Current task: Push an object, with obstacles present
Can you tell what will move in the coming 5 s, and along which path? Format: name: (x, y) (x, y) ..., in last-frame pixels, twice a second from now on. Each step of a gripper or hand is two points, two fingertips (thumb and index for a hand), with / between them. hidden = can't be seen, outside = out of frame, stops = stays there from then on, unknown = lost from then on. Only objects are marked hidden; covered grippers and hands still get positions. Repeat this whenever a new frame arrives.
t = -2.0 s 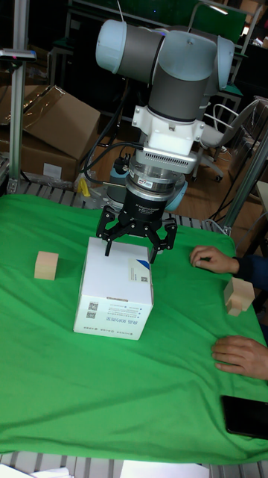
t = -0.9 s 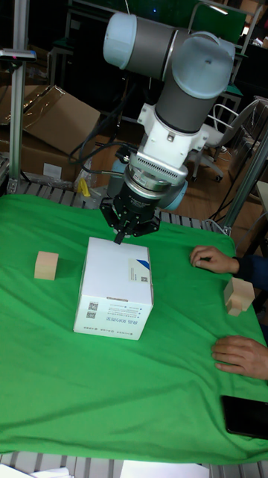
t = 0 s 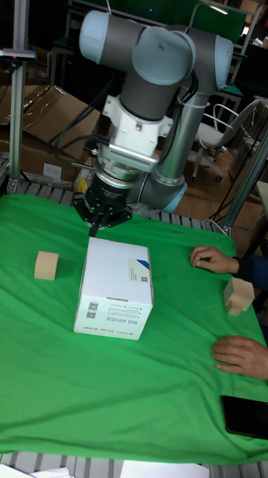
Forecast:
white and blue cardboard box: (114, 288) (114, 288) (102, 287) (88, 286) (74, 284) (81, 283) (90, 281) stops
black two-finger gripper: (90, 236)/(94, 237) (76, 234)/(80, 234) (70, 231)/(73, 231) (65, 227)/(68, 228) (60, 224)/(63, 225) (61, 224)/(65, 225) (63, 225)/(67, 226) (60, 223)/(64, 223) (57, 221)/(61, 222) (54, 220)/(58, 221) (51, 219)/(54, 219)
hand on the left: (196, 264)/(191, 263) (197, 265)/(186, 263) (184, 266)/(170, 260) (168, 267)/(151, 256) (151, 268)/(131, 252) (139, 266)/(126, 252) (125, 263)/(120, 251) (124, 271)/(123, 261) (177, 271)/(172, 267) (177, 273)/(173, 273) (177, 276)/(175, 278)
hand on the right: (226, 339)/(216, 342) (224, 321)/(204, 329) (204, 316)/(181, 325) (179, 314)/(156, 323) (155, 312)/(130, 321) (146, 315)/(122, 327) (136, 318)/(112, 331) (164, 305)/(158, 307) (180, 293)/(174, 295) (180, 294)/(174, 297) (181, 296)/(175, 299)

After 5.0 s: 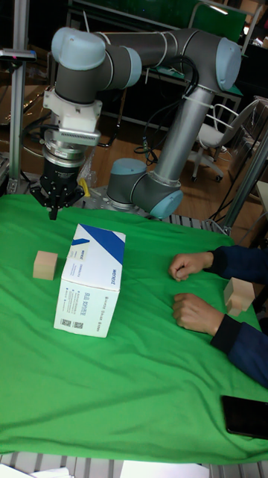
wooden cube: (45, 265) (45, 265) (45, 265) (45, 265) (45, 265) (46, 267) (47, 268) (47, 270) (47, 271) (46, 273) (45, 274)
black two-finger gripper: (51, 219)/(54, 219) (50, 222)/(53, 223) (48, 230)/(51, 230) (45, 239)/(49, 240) (43, 249)/(46, 249) (47, 250)/(50, 250) (50, 251)/(54, 251) (53, 252)/(56, 252) (51, 255)/(55, 255) (50, 258)/(53, 258) (49, 261)/(52, 261)

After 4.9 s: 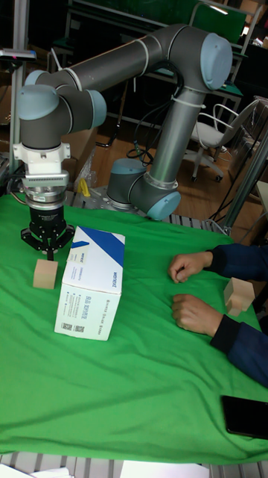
wooden cube: (46, 274) (45, 276) (44, 278) (44, 281) (44, 284) (43, 288) (43, 292) (43, 294) (43, 294) (43, 294) (41, 300)
black two-finger gripper: (49, 261)/(52, 261) (48, 262)/(52, 262) (47, 265)/(51, 265) (44, 268)/(50, 268) (42, 271)/(50, 271) (39, 275)/(50, 274) (38, 279)/(50, 278) (36, 281)/(50, 280) (35, 280)/(49, 280) (35, 280)/(48, 279) (33, 286)/(46, 285)

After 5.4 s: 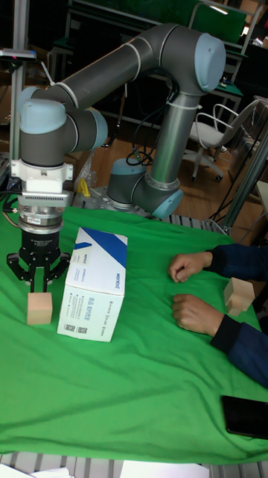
wooden cube: (40, 308) (40, 321) (40, 332) (41, 340) (41, 340) (41, 340) (41, 340) (42, 341) (42, 343) (42, 345) (43, 348)
white and blue cardboard box: (93, 285) (97, 286) (100, 287) (102, 288) (103, 288) stops
black two-finger gripper: (32, 294)/(45, 293) (32, 306)/(45, 305) (32, 314)/(45, 314) (33, 320)/(46, 320) (35, 320)/(48, 319) (37, 319)/(50, 317) (37, 319)/(50, 318) (37, 321)/(50, 319) (37, 323)/(50, 322) (36, 325)/(49, 324) (36, 330)/(49, 328)

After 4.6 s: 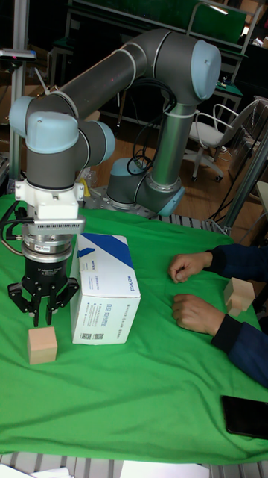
wooden cube: (42, 346) (43, 349) (45, 354) (48, 362) (51, 370) stops
black two-finger gripper: (36, 326)/(49, 324) (36, 331)/(49, 329) (39, 338)/(51, 336) (45, 348)/(57, 346) (51, 357)/(63, 355) (47, 343)/(55, 340) (43, 328)/(48, 325) (35, 318)/(39, 315) (28, 316)/(32, 312) (21, 331)/(24, 325) (13, 347)/(16, 339)

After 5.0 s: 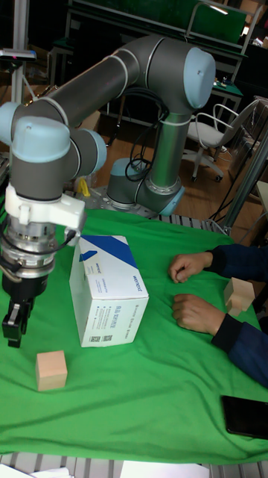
wooden cube: (51, 370) (51, 370) (56, 375) (66, 378) (79, 380) (90, 382) (113, 381) (133, 381) (141, 380) (145, 380) (145, 380)
white and blue cardboard box: (108, 290) (108, 290) (108, 290) (104, 289) (99, 287) (94, 285) stops
black two-finger gripper: (13, 347)/(16, 339) (20, 363)/(23, 353) (32, 376)/(34, 365) (45, 383)/(48, 372) (59, 386)/(61, 375) (71, 389)/(72, 377) (96, 385)/(98, 374) (117, 383)/(119, 372) (124, 379)/(127, 369) (124, 379)/(131, 369) (118, 390)/(135, 381)
hand on the left: (178, 278)/(175, 281) (178, 278)/(175, 281) (177, 277)/(175, 279) (176, 276)/(174, 279) (176, 276)/(174, 279) (176, 276)/(174, 279) (176, 277)/(174, 279) (189, 266)/(187, 265) (193, 262)/(191, 261) stops
hand on the right: (180, 297)/(174, 299) (180, 297)/(174, 299) (184, 299)/(178, 301) (199, 305)/(192, 307) (221, 313)/(213, 316) (239, 320)/(229, 323) (249, 340)/(238, 341) (253, 342)/(243, 343) outside outside outside

